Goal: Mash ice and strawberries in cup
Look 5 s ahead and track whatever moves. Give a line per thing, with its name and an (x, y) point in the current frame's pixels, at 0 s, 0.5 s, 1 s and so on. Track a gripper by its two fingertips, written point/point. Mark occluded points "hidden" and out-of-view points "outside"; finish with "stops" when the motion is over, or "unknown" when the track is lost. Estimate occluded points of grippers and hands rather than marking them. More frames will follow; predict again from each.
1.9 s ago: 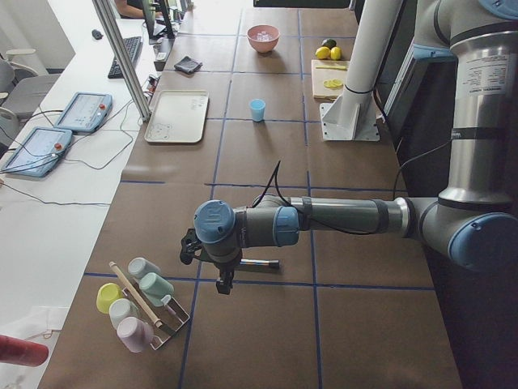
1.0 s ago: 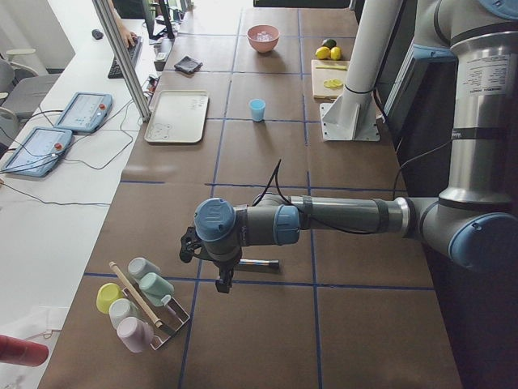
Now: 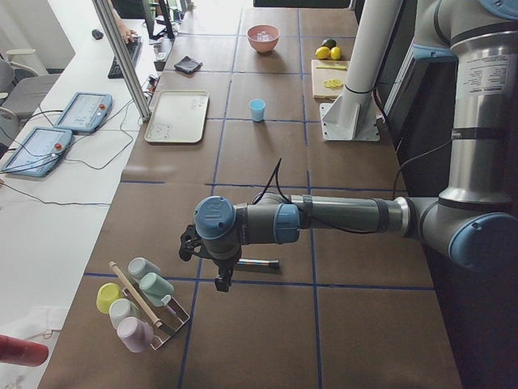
robot's left gripper: (229, 284)/(236, 254) (228, 283)/(235, 253) (231, 283)/(238, 252) (234, 282)/(241, 252) (235, 282)/(241, 252) (234, 282)/(241, 252) (234, 280)/(241, 250) (233, 279)/(241, 249) (232, 275)/(240, 246) stops
robot's right gripper: (256, 4)/outside (254, 6)/outside (255, 15)/(257, 10) (259, 25)/(260, 19) (262, 33)/(263, 27) (264, 38)/(265, 32) (265, 39)/(266, 33) stops

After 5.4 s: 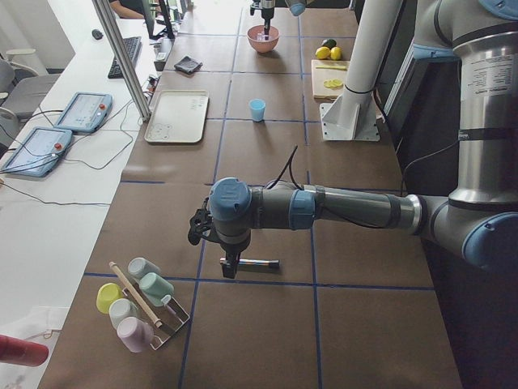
robot's right gripper: (266, 39)/(266, 37) (266, 32)/(266, 30) (254, 43)/(255, 41) (258, 77)/(258, 74) (255, 105)/(256, 102) (255, 106)/(257, 103) (256, 105)/(257, 102) (256, 105)/(258, 102) (255, 106)/(259, 98) (255, 106)/(259, 95) (255, 104)/(260, 92)

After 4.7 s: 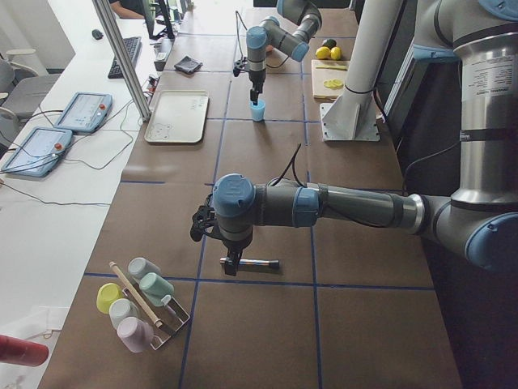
robot's right gripper: (255, 105)/(260, 94) (253, 100)/(258, 88) (252, 59)/(254, 50) (259, 33)/(259, 25) (267, 27)/(264, 19) (265, 30)/(263, 22) (265, 33)/(263, 26) (266, 36)/(265, 30) stops

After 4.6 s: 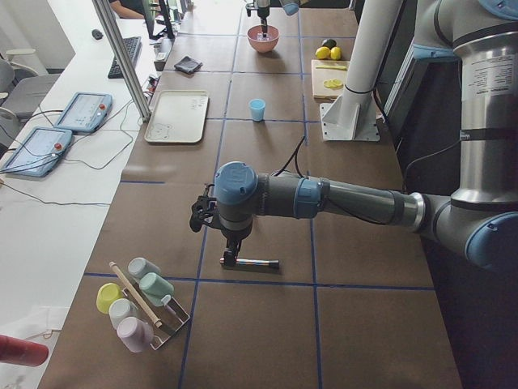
robot's right gripper: (264, 37)/(263, 33) (265, 37)/(264, 33) (265, 35)/(264, 33) (269, 26)/(268, 24) (258, 33)/(257, 31) (254, 60)/(254, 58) (253, 88)/(253, 86) (253, 100)/(253, 97) (257, 105)/(257, 102) (258, 105)/(258, 102) (258, 107)/(258, 98)

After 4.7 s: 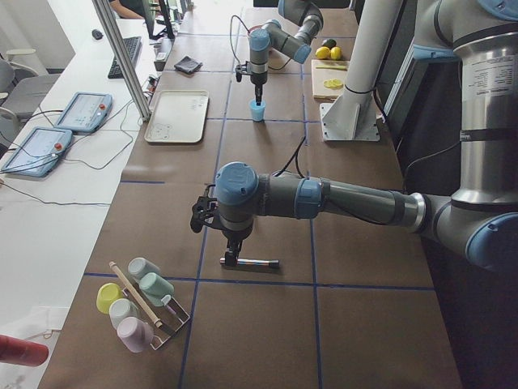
robot's right gripper: (258, 107)/(258, 100) (258, 108)/(258, 96) (258, 107)/(258, 94) (253, 101)/(253, 90) (246, 78)/(247, 68) (252, 48)/(252, 39) (259, 36)/(258, 27) (260, 34)/(259, 25) (261, 36)/(260, 29) stops

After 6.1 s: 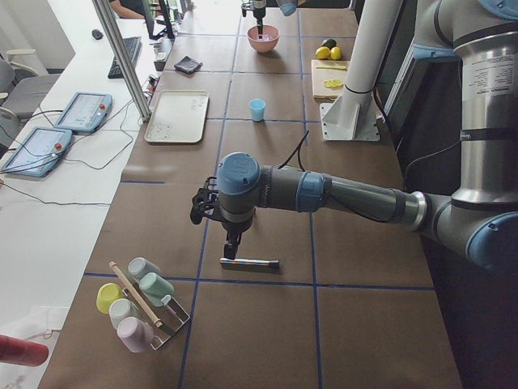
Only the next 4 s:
robot's right gripper: (260, 38)/(259, 32) (261, 39)/(260, 32) (261, 38)/(260, 35) (257, 27)/(257, 25) (250, 25)/(250, 24) (247, 49)/(246, 46) (255, 78)/(255, 75) (259, 98)/(259, 95) (258, 103)/(258, 100)

